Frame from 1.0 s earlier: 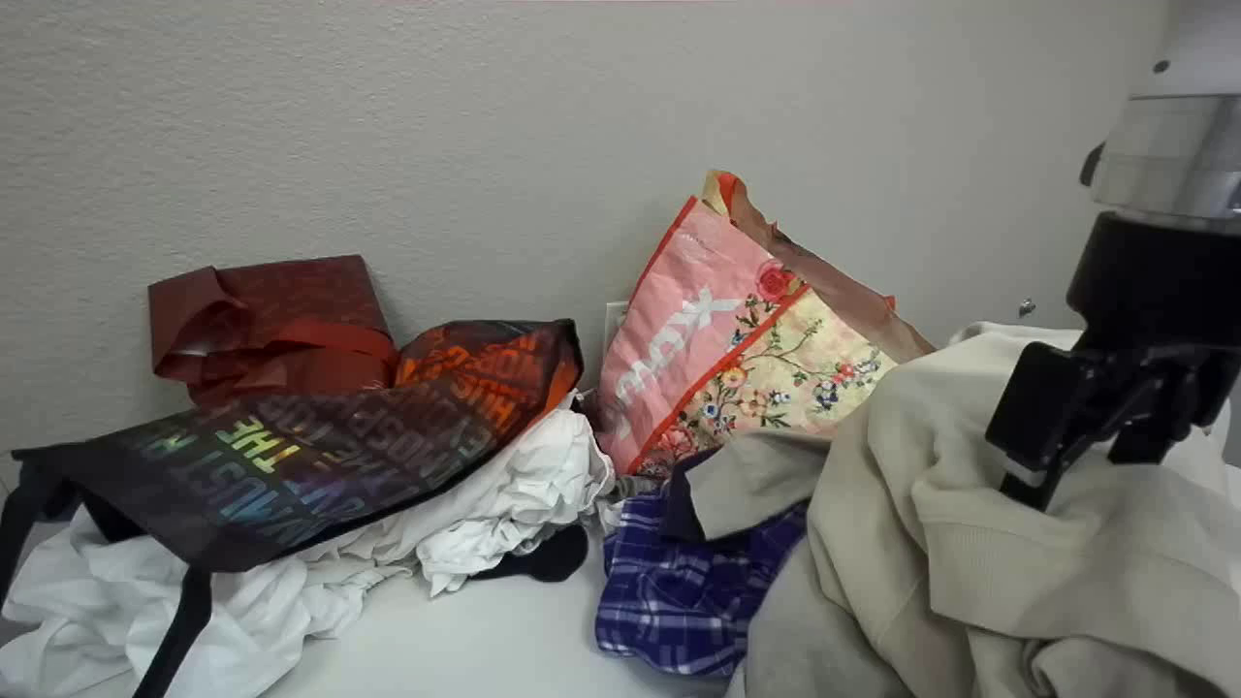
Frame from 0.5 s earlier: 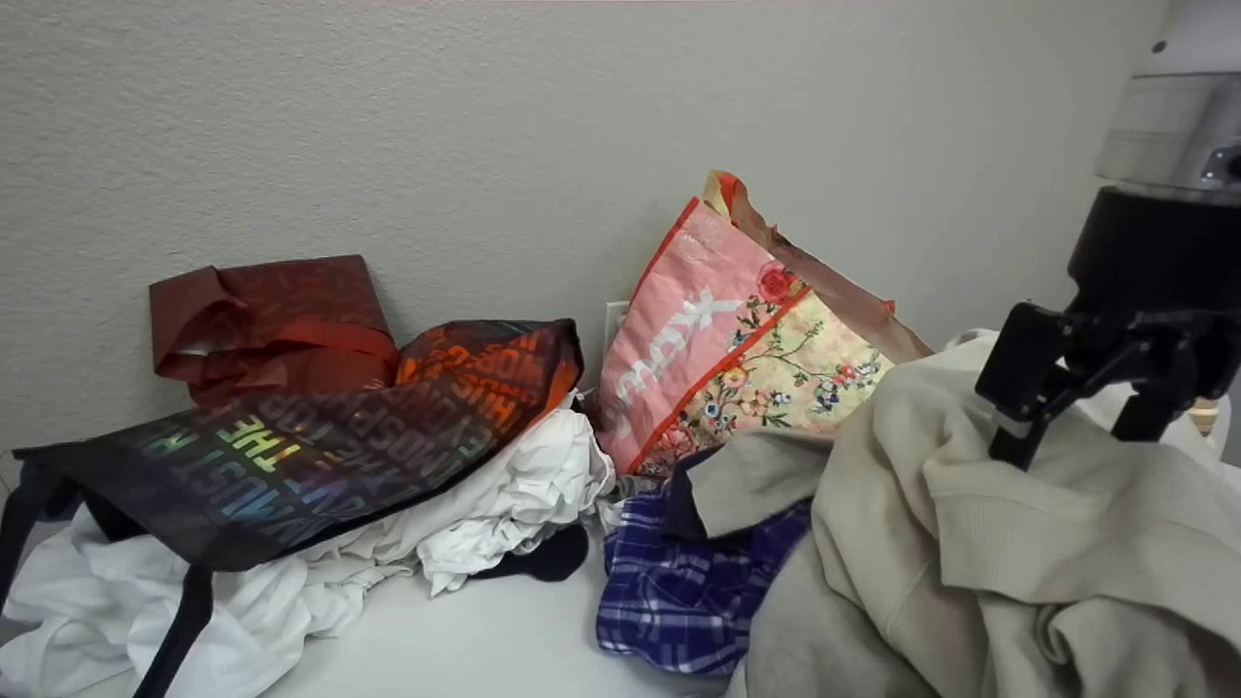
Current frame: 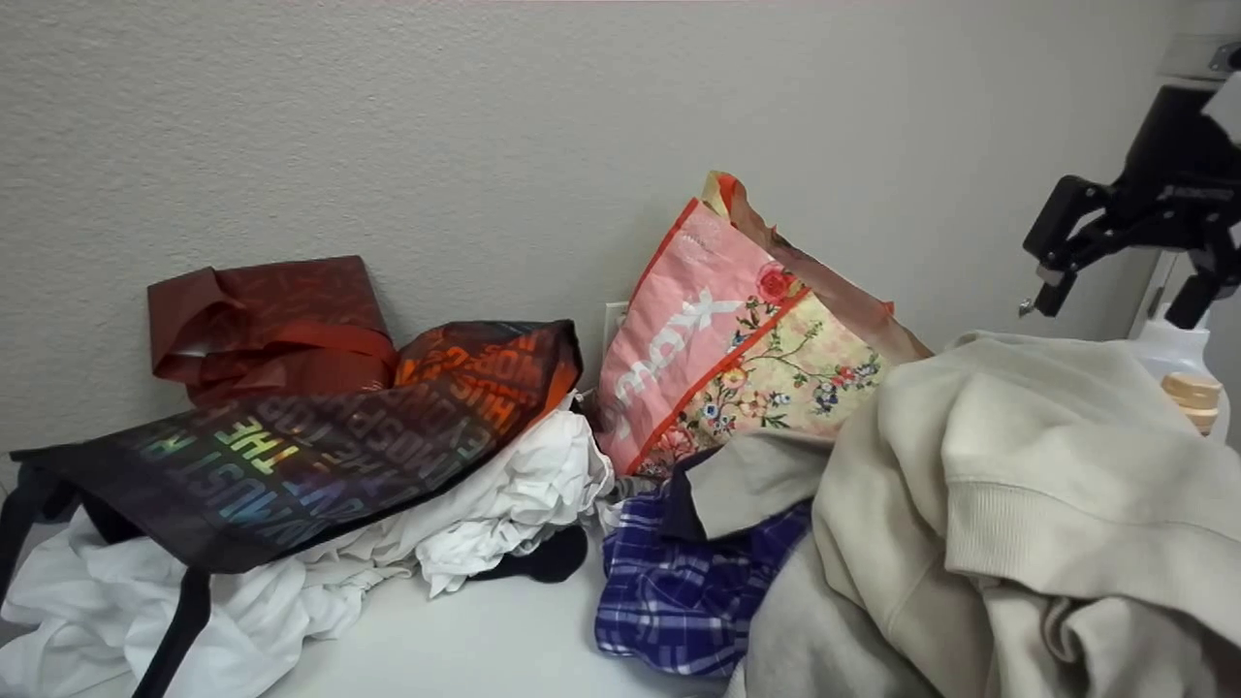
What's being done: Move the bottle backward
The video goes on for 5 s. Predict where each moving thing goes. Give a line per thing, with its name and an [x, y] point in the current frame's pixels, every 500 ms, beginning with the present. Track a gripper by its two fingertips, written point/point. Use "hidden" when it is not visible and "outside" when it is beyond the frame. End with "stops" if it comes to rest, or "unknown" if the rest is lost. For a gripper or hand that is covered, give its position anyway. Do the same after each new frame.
yellow-orange bottle: [1177, 471] [1177, 471] [1177, 471] [1177, 471] [1175, 470] [1158, 465] [1112, 442] [1022, 400] [949, 364] [922, 352] [915, 353]
gripper: [1168, 323]/[1047, 312] [1239, 314]/[1111, 299] outside/[1135, 346] outside/[1146, 368] [1226, 401]/[1150, 382] [1209, 396]/[1153, 381] [1145, 364]/[1095, 350] [1059, 297]/[1021, 284] [986, 287]/[958, 274] [951, 277]/[929, 266] [941, 288]/[922, 280]

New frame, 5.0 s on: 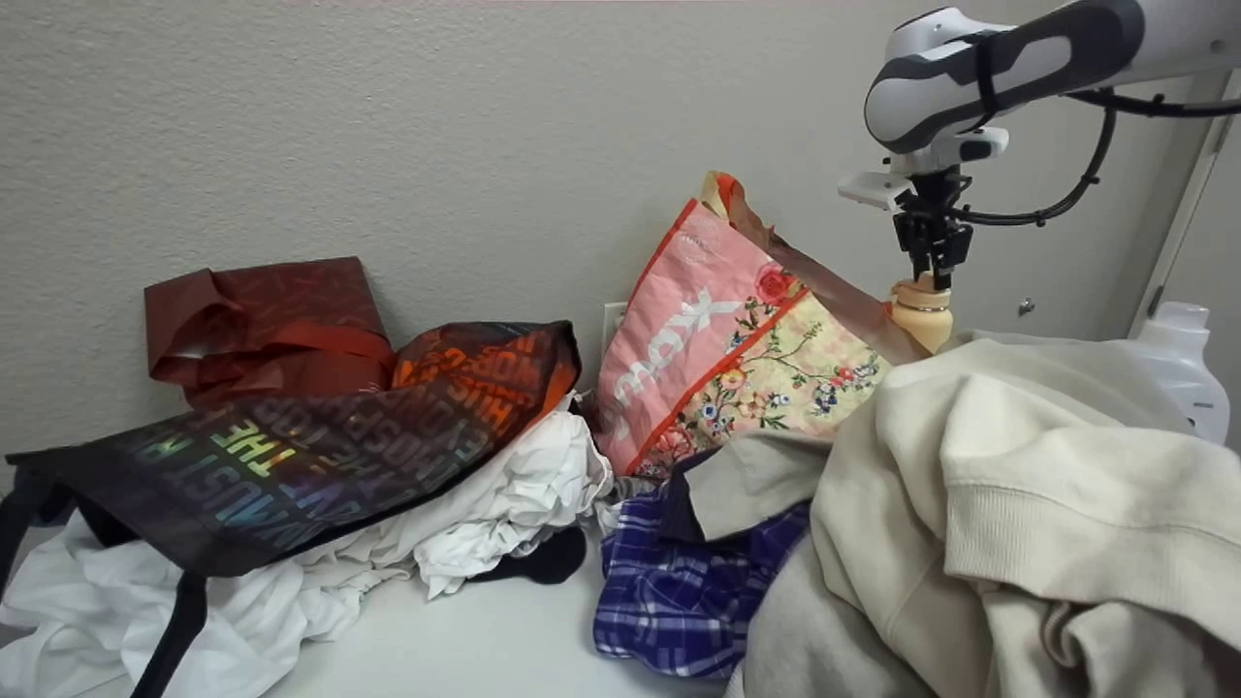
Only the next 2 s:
gripper: [941, 288]/[922, 280] [943, 292]/[926, 284] [937, 291]/[922, 283] [941, 280]/[913, 265] [935, 247]/[905, 229]

